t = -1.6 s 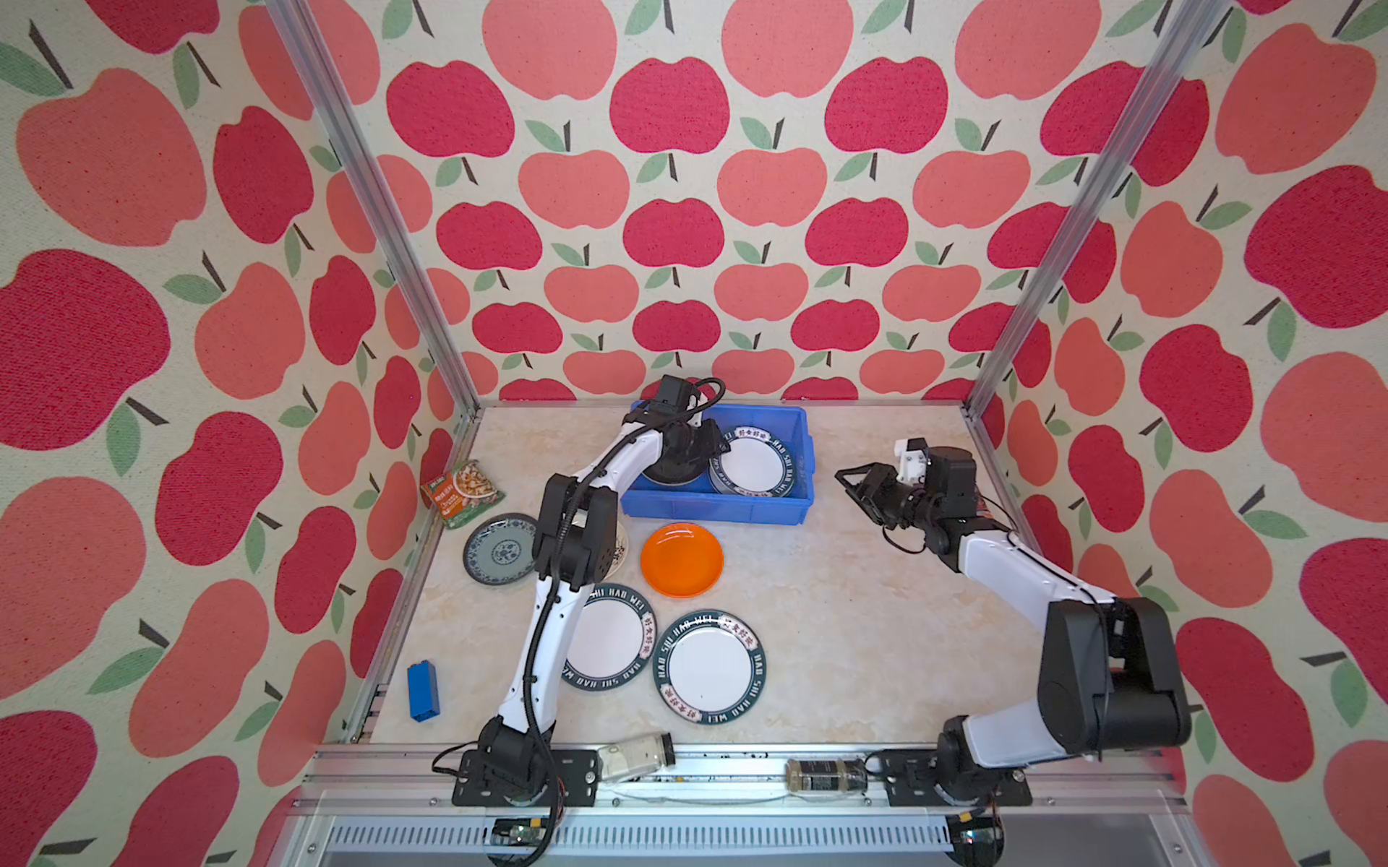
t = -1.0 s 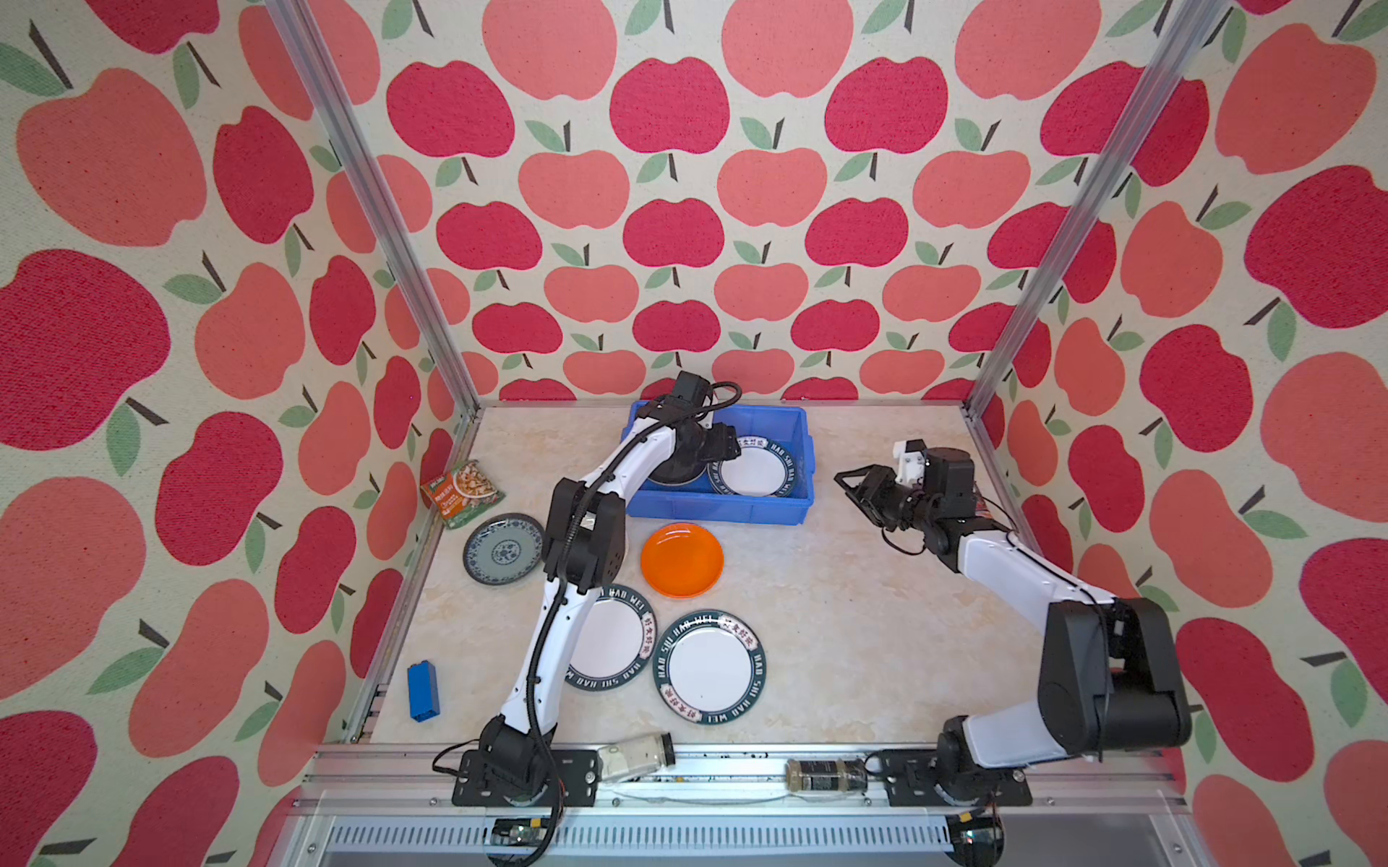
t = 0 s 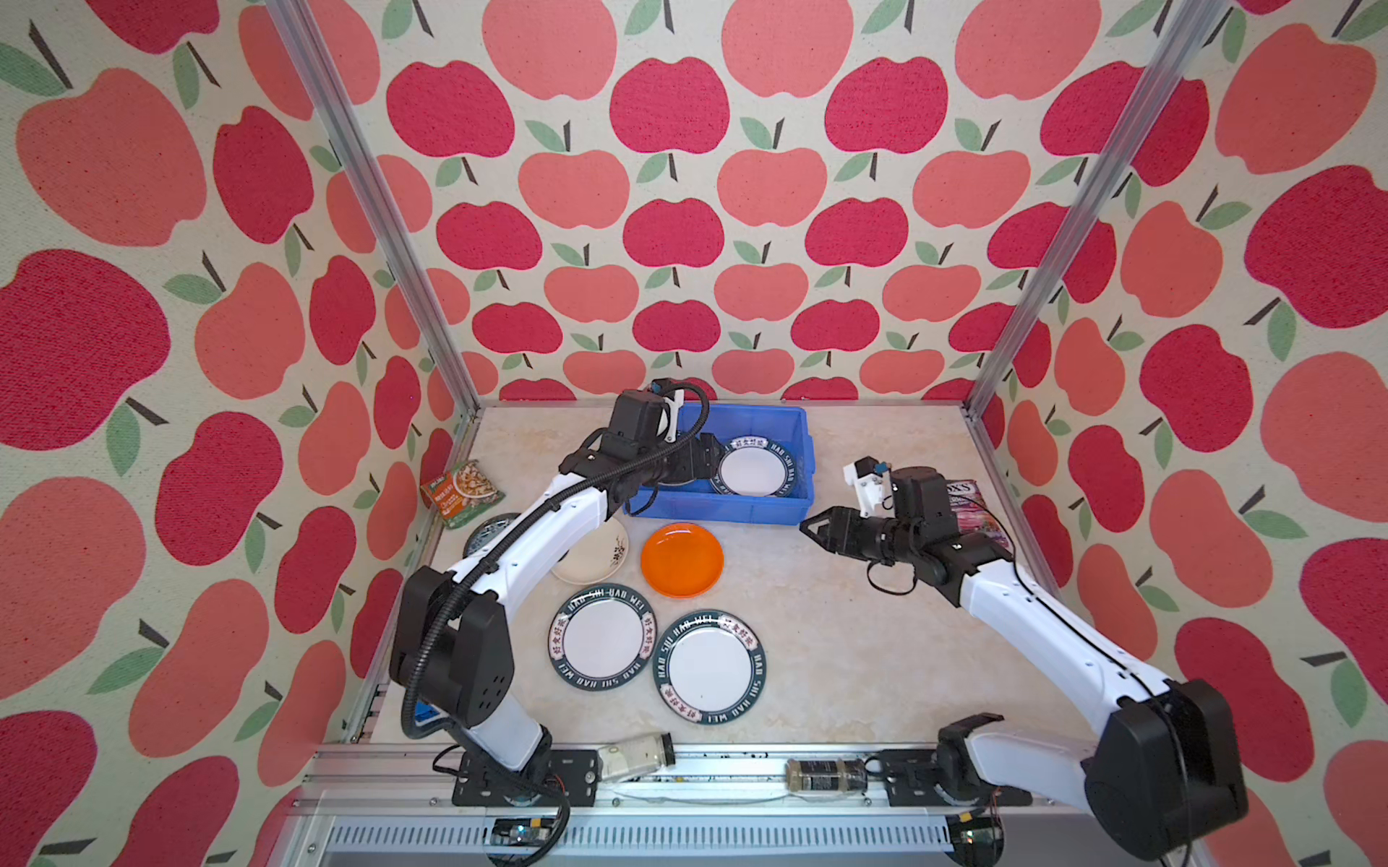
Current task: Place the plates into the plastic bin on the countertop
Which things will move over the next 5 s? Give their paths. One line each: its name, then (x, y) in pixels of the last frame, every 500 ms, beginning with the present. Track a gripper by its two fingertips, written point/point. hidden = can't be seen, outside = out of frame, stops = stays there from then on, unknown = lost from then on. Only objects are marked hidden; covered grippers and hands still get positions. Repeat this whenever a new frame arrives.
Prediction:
white plate with dark lettered rim: (709, 665) (709, 665) (709, 665) (709, 665) (708, 665) (720, 631) (742, 575) (742, 537) (738, 517) (740, 474) (744, 444)
left gripper: (726, 447)/(718, 470) (722, 486)/(713, 509) (718, 526)/(707, 547) (714, 564)/(703, 583) (714, 564)/(703, 583) (711, 550)/(701, 569) (706, 527)/(699, 545) (700, 509)/(695, 522) (698, 496)/(693, 504) (701, 456)/(697, 463) (706, 430)/(704, 439)
right gripper: (800, 522)/(809, 538) (787, 562)/(793, 577) (774, 601)/(776, 617) (761, 637)/(761, 655) (755, 643)/(757, 655) (766, 616)/(768, 625) (787, 567)/(789, 576) (786, 534)/(788, 541) (781, 516)/(783, 523) (807, 489)/(812, 502) (841, 474)/(850, 492)

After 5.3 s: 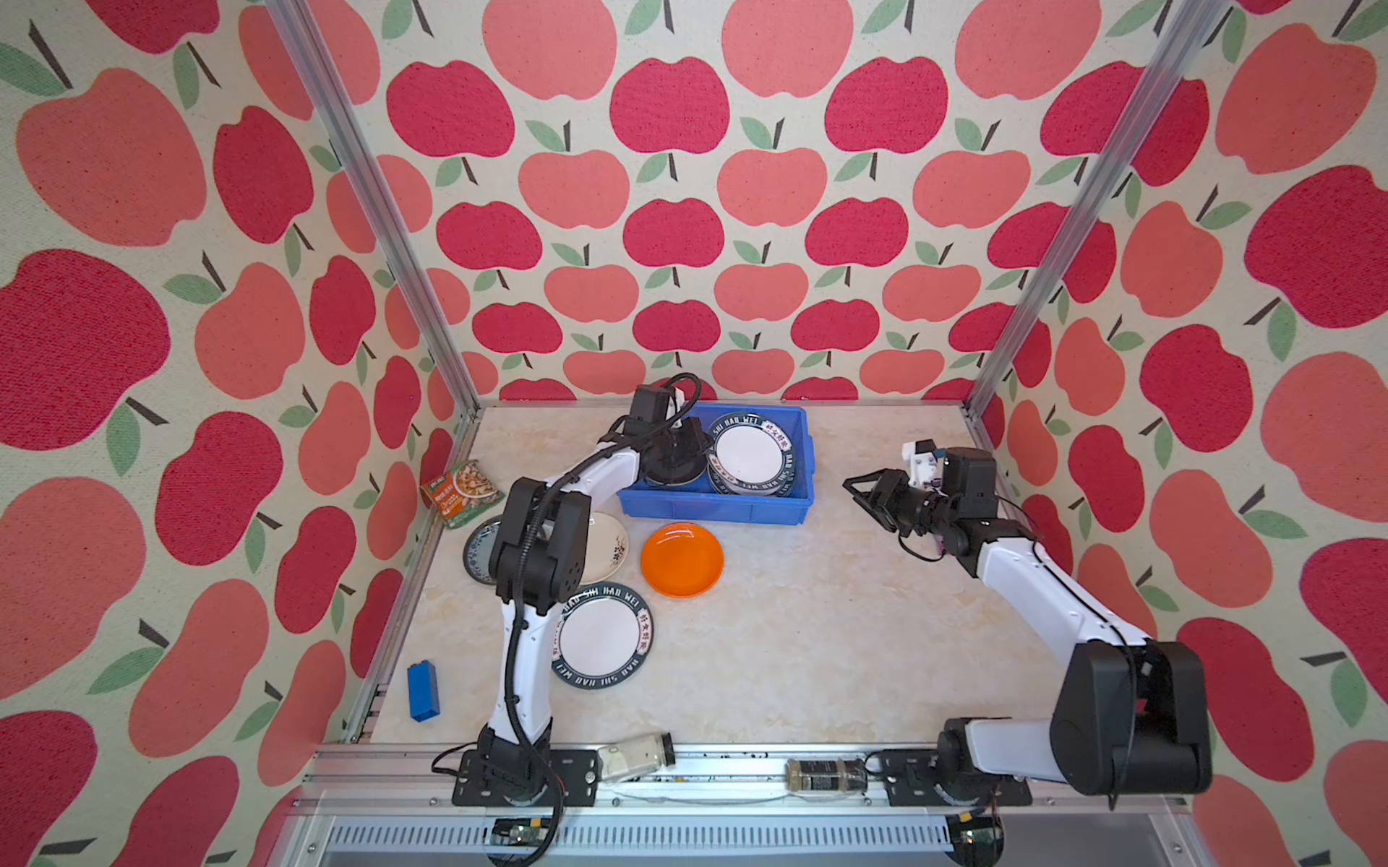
left gripper: (714, 438)/(711, 447) (717, 441)/(714, 449) (721, 443)/(717, 452) (727, 443)/(723, 456) (737, 442)/(732, 460) (749, 442)/(744, 463) (760, 444)/(755, 466) (761, 445)/(754, 466) (719, 452)/(712, 473) (613, 497)/(608, 517) (522, 553)/(515, 570)
right gripper: (844, 479)/(852, 496) (842, 481)/(850, 498) (840, 483)/(849, 500) (838, 483)/(847, 501) (829, 487)/(838, 505) (819, 495)/(828, 511) (802, 504)/(811, 519) (774, 518)/(782, 532) (741, 536)/(749, 549) (726, 545)/(733, 559) (727, 545)/(736, 560)

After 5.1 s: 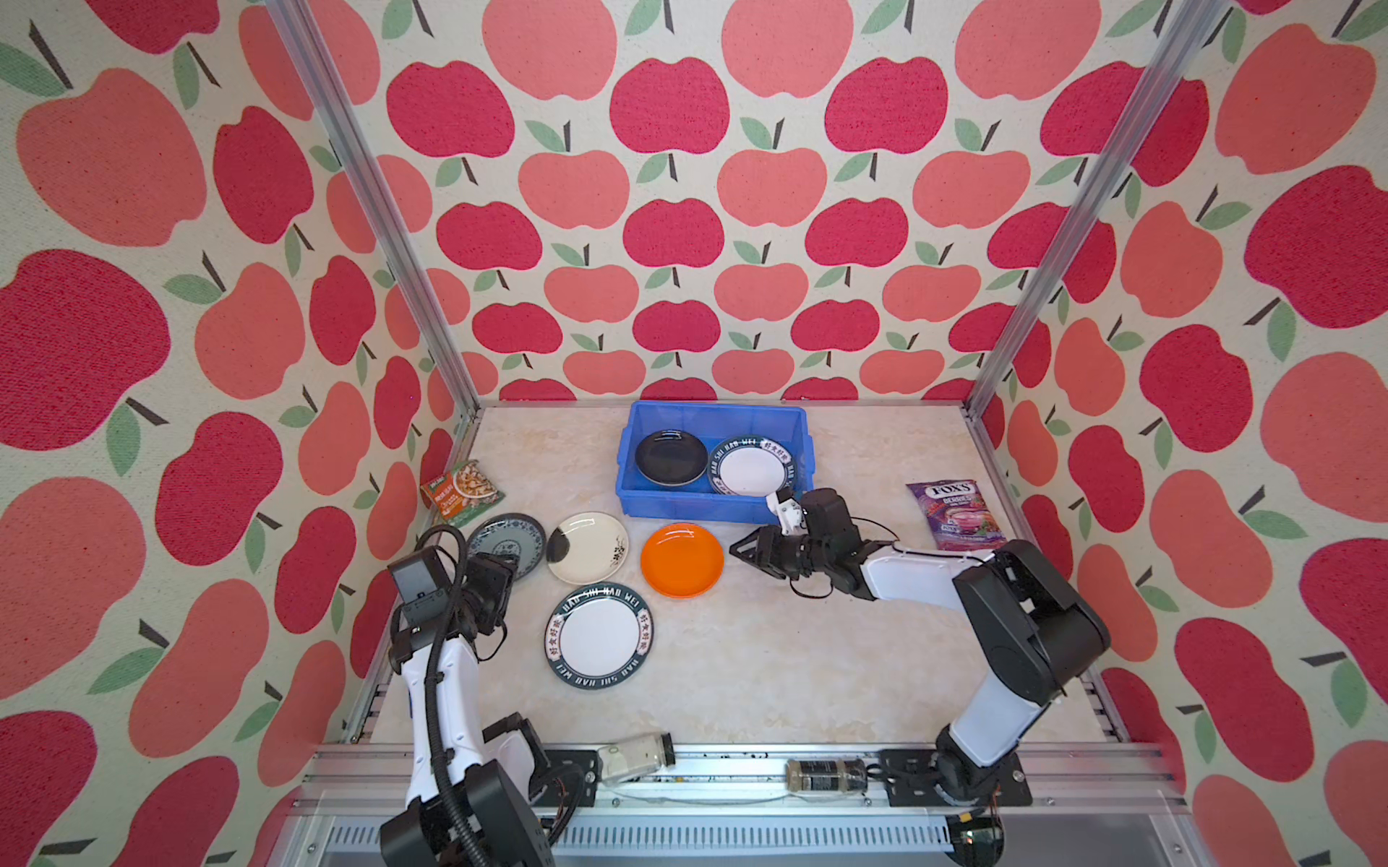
blue patterned plate: (503, 548) (503, 548) (503, 548) (505, 546) (505, 542) (509, 540) (497, 520) (540, 431) (670, 397) (726, 425) (729, 427)
left gripper: (516, 557)/(510, 574) (510, 559)/(505, 579) (510, 568)/(505, 583) (504, 560)/(501, 571) (499, 557)/(497, 566) (497, 557)/(495, 564) (490, 537)/(489, 546) (517, 459)/(521, 466) (635, 414)/(638, 423) (690, 438)/(690, 447) (694, 440)/(694, 447)
right gripper: (729, 544)/(737, 559) (737, 531)/(744, 546) (740, 527)/(746, 542) (740, 525)/(746, 540) (740, 525)/(746, 540) (742, 527)/(750, 542) (740, 509)/(749, 524) (745, 446)/(753, 463) (750, 418)/(759, 436) stops

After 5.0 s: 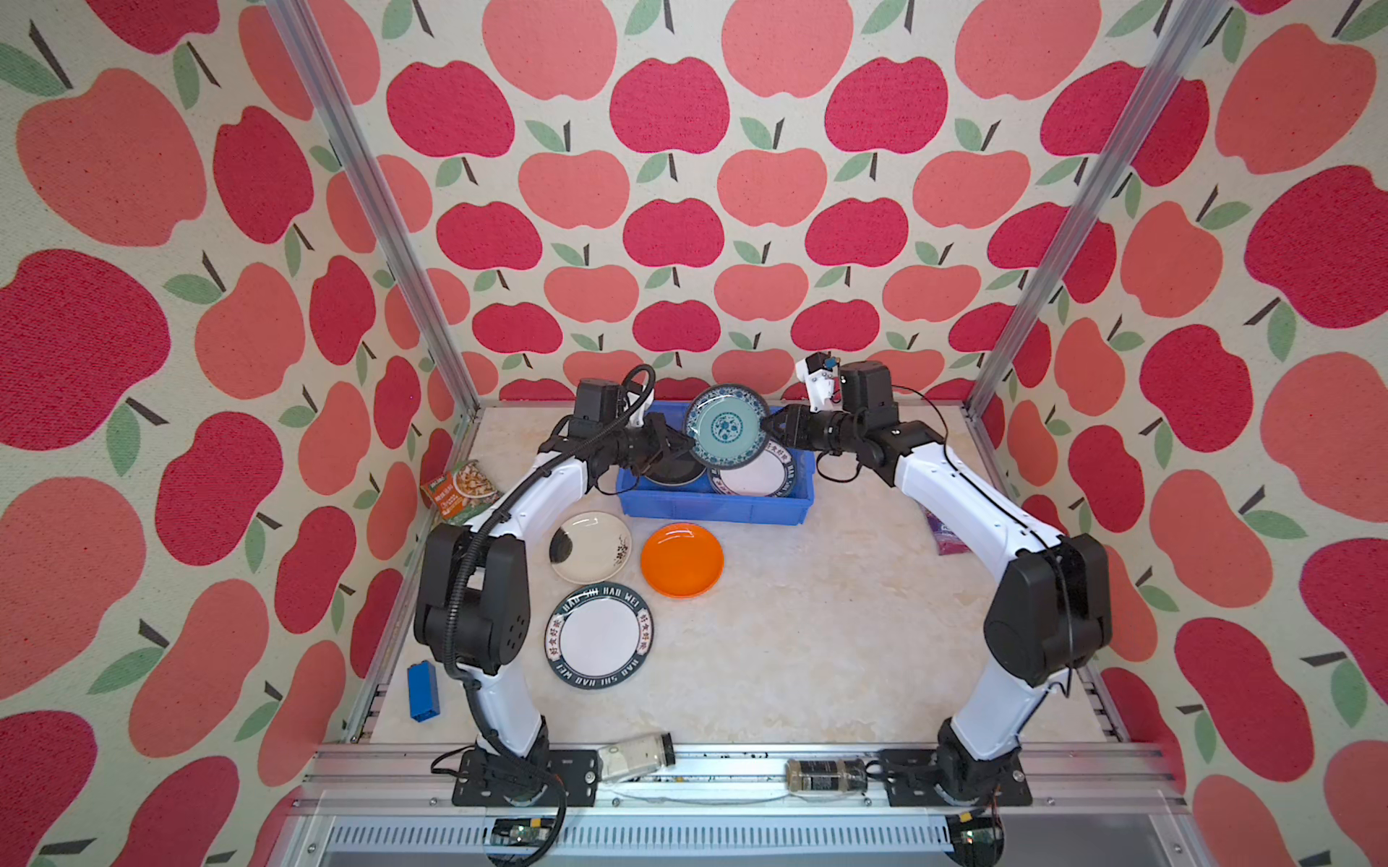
blue patterned plate: (729, 427) (729, 429) (726, 416) (714, 433) (683, 442) (677, 451) stops
left gripper: (694, 440)/(694, 447) (698, 434)/(696, 448) (666, 418)/(664, 438) (622, 427)/(631, 449) (625, 429)/(635, 449) (648, 431)/(657, 451) stops
right gripper: (761, 418)/(766, 431) (761, 422)/(766, 429) (761, 414)/(763, 420) (746, 431)/(748, 438) (716, 436)/(718, 442) (709, 444)/(711, 451) stops

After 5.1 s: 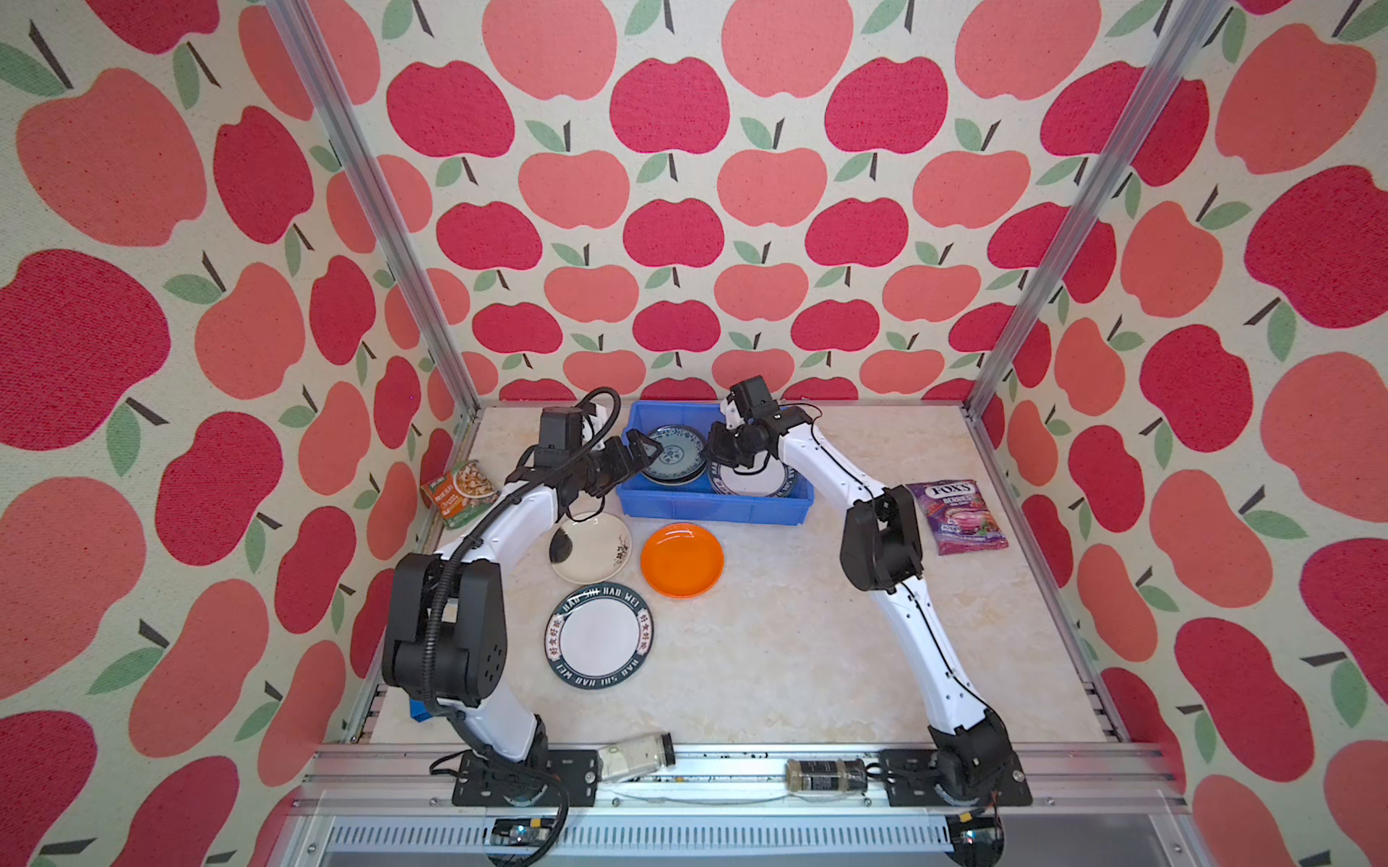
orange plate: (681, 559) (681, 559) (681, 559) (681, 559) (681, 559) (681, 559) (681, 557) (681, 553) (693, 567) (718, 527) (726, 509)
left gripper: (653, 436)/(659, 453) (653, 436)/(659, 453) (655, 442)/(662, 462) (673, 489)/(668, 508) (671, 490)/(665, 512) (667, 490)/(660, 512) (665, 491)/(658, 512) (664, 492)/(655, 514) (666, 492)/(657, 514) (668, 488)/(661, 510) (679, 480)/(674, 500)
right gripper: (703, 444)/(707, 457) (703, 451)/(707, 464) (733, 483)/(740, 499) (745, 577)/(754, 592) (724, 576)/(733, 593) (711, 570)/(719, 585) (708, 569)/(714, 580) (707, 570)/(712, 577) (721, 582)/(725, 589) (755, 534)/(759, 541) (761, 516)/(764, 522)

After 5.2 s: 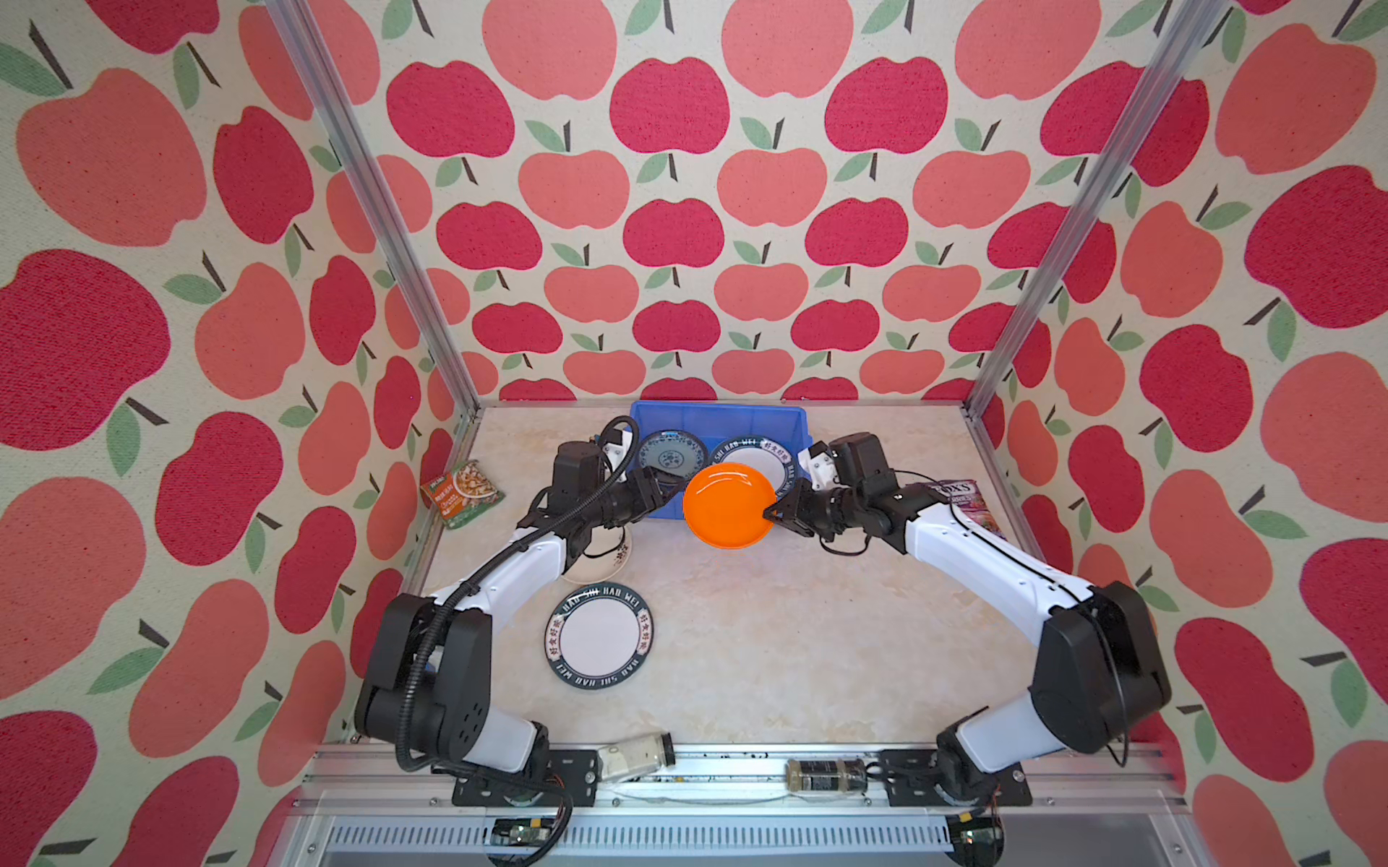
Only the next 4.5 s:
orange plate: (729, 503) (718, 488) (712, 480) (706, 469) (697, 447) (686, 445) (673, 446) stops
left gripper: (683, 477)/(679, 496) (683, 475)/(680, 490) (682, 475)/(679, 488) (678, 467)/(673, 482) (668, 452)/(663, 470) (657, 451)/(656, 469) stops
right gripper: (763, 509)/(766, 516) (752, 494)/(757, 501) (744, 479)/(749, 486) (737, 460)/(741, 467) (727, 443)/(731, 449) (713, 441)/(718, 447) (699, 442)/(704, 449) stops

